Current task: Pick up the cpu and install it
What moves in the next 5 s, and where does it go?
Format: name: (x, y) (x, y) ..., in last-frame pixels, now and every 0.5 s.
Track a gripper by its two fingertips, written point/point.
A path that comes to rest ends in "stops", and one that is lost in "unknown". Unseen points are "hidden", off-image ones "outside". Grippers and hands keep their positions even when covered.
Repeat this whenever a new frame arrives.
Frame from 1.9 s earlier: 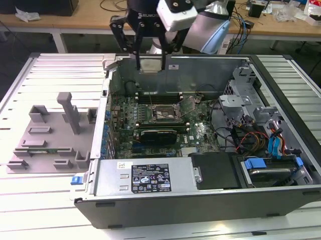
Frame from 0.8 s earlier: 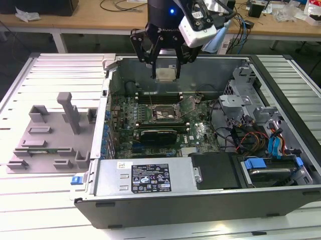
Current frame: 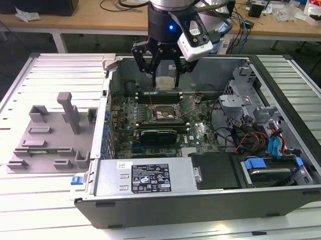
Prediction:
square silver CPU: (165, 83) (165, 90) (165, 96) (166, 99) (167, 96) (168, 93) (168, 91) stops
gripper: (175, 87)/(156, 87) (174, 92)/(156, 92) (174, 98)/(156, 99) (175, 102)/(158, 102) (176, 100)/(160, 100) (176, 95)/(160, 96) (176, 93)/(160, 94) stops

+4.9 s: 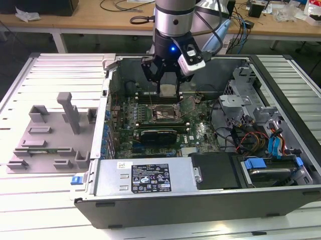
gripper: (176, 92)/(160, 92) (176, 93)/(160, 92) (176, 94)/(161, 91) (176, 94)/(161, 91) (176, 95)/(161, 91) (176, 96)/(162, 91) (176, 97)/(163, 90) (176, 97)/(163, 90) (175, 98)/(164, 90) (174, 99)/(165, 90) (173, 100)/(166, 90)

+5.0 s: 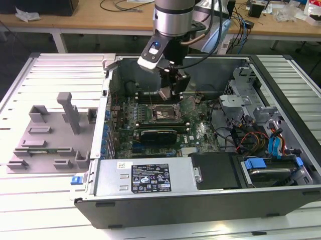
square silver CPU: (167, 93) (167, 94) (167, 95) (167, 95) (167, 96) (167, 98) (167, 100) (167, 101) (167, 101) stops
gripper: (173, 100)/(166, 90) (172, 101)/(167, 90) (170, 101)/(168, 90) (170, 103)/(169, 92) (171, 104)/(168, 93) (170, 106)/(168, 95) (170, 108)/(168, 97) (170, 108)/(168, 98) (170, 109)/(168, 98) stops

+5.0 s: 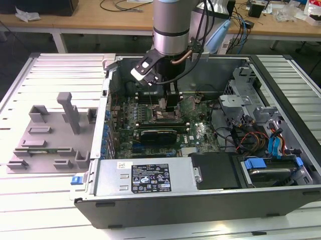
square silver CPU: (167, 104) (167, 105) (166, 107) (166, 109) (165, 110) stops
gripper: (169, 111)/(167, 101) (169, 112)/(167, 102) (169, 114)/(167, 103) (168, 116)/(166, 105) (167, 117)/(165, 106) (167, 118)/(165, 108) stops

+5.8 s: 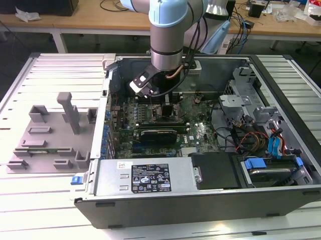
gripper: (166, 119)/(165, 109) (166, 119)/(165, 109) (166, 119)/(165, 109) (167, 120)/(165, 108) (167, 120)/(165, 108) (166, 119)/(165, 109) (167, 120)/(165, 108) (167, 118)/(165, 106) (167, 118)/(165, 105) (166, 114)/(166, 110) (166, 112)/(166, 112)

